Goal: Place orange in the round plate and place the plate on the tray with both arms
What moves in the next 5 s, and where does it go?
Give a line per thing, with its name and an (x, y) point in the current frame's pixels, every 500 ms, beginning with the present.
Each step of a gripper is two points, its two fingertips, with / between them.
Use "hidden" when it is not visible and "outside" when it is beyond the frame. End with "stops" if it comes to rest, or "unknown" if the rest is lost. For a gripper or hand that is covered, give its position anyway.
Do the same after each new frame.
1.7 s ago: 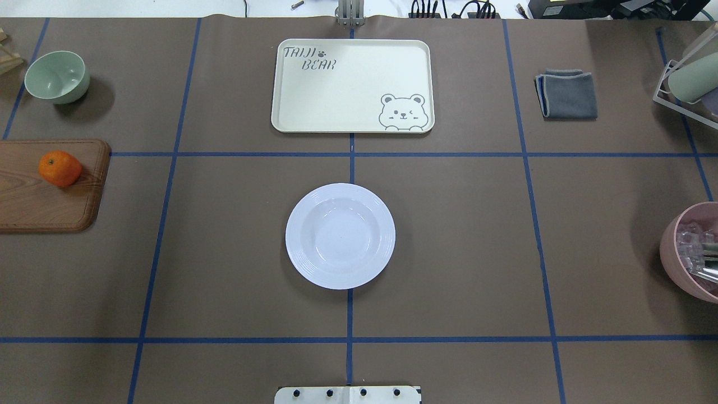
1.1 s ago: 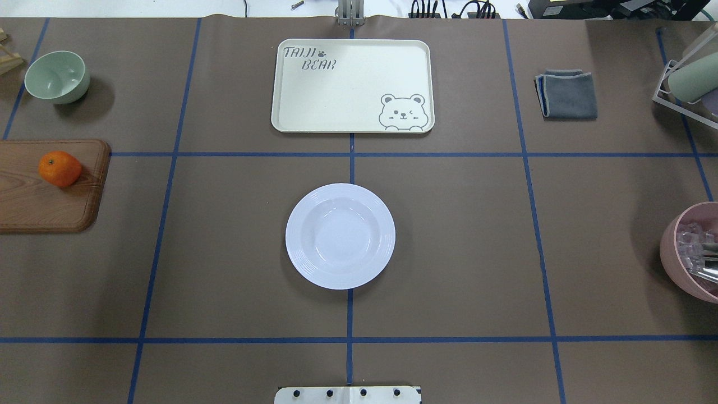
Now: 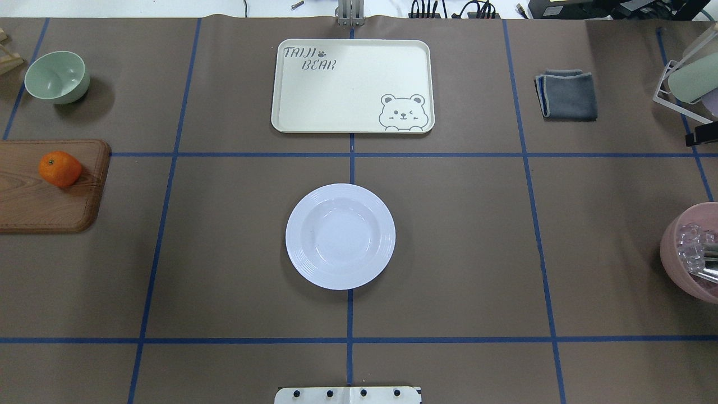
orange: (59, 168) (59, 168) (59, 168) (59, 168) (59, 169) (63, 171) (105, 153) (180, 145) (273, 182) (327, 223) (344, 240)
robot's left gripper: outside (14, 144)/(56, 151) (39, 152)/(78, 160) (42, 155)/(79, 164) (40, 160)/(76, 169) (51, 165)/(79, 172) (78, 148)/(106, 154) (173, 138)/(204, 138) (264, 178)/(297, 176) (318, 230)/(352, 227) (331, 239)/(364, 236)
robot's right gripper: (690, 140)/outside (673, 146)/outside (672, 147)/outside (672, 148)/(717, 145) (672, 148)/outside (672, 147)/(717, 144) (667, 143)/(712, 140) (642, 134)/(685, 128) (576, 139)/(614, 126) (537, 157)/(573, 140) (528, 164)/(564, 146)

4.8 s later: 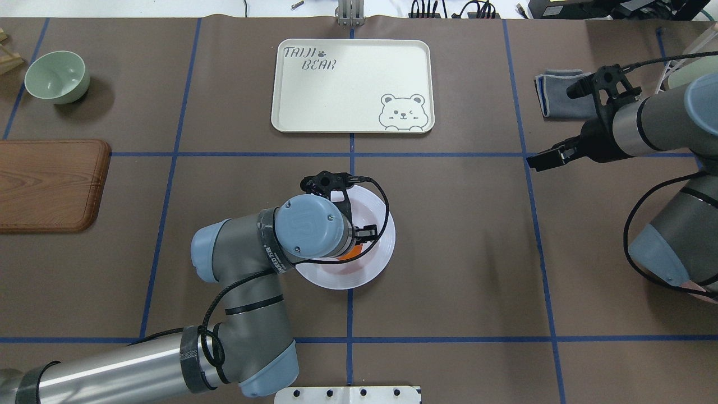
robot's left gripper: (329, 239)/(362, 236) (326, 231)/(363, 228) (289, 185)/(333, 184) (121, 103)/(168, 113) outside outside outside outside outside stops
robot's right gripper: (530, 162)/(565, 145) (527, 165)/(563, 148) (521, 170)/(556, 152) (493, 186)/(532, 180) (459, 207)/(499, 213) (408, 234)/(444, 253) (368, 246)/(400, 270) (367, 248)/(396, 269) (371, 252)/(386, 262) (369, 251)/(384, 262) (369, 252)/(380, 259)

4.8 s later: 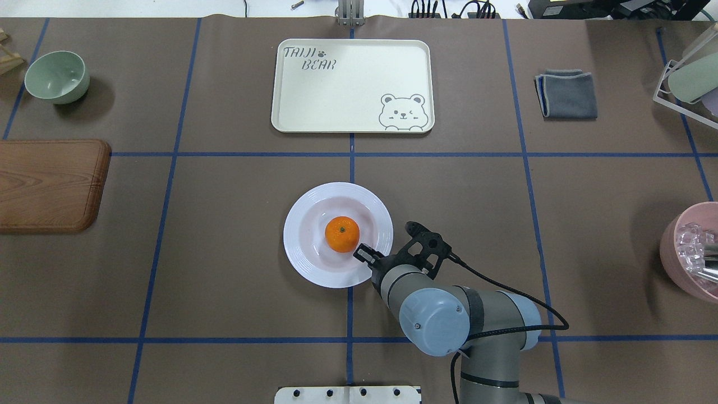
orange: (342, 233) (342, 235) (337, 230) (328, 207) (341, 188) (344, 168) (359, 133) (349, 99) (341, 83) (337, 80) (333, 77)
white round plate: (338, 235) (338, 237) (335, 232) (342, 215) (353, 192) (355, 173) (366, 136) (355, 100) (347, 84) stops
robot's right gripper: (367, 251)/(382, 260) (371, 253)/(382, 260) (368, 243)/(377, 249) (375, 213)/(379, 216) (383, 183)/(385, 185) (389, 164)/(391, 166) (404, 127)/(405, 129) (390, 90)/(392, 92) (361, 60)/(363, 62) (360, 67)/(362, 69) (374, 74)/(398, 94)

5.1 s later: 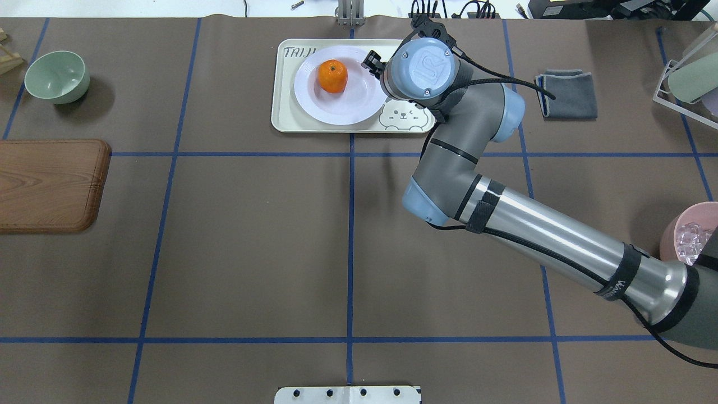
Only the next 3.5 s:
robot's right gripper: (377, 73)/(407, 95) (454, 74)/(495, 84) (629, 83)/(675, 77) outside outside outside outside outside

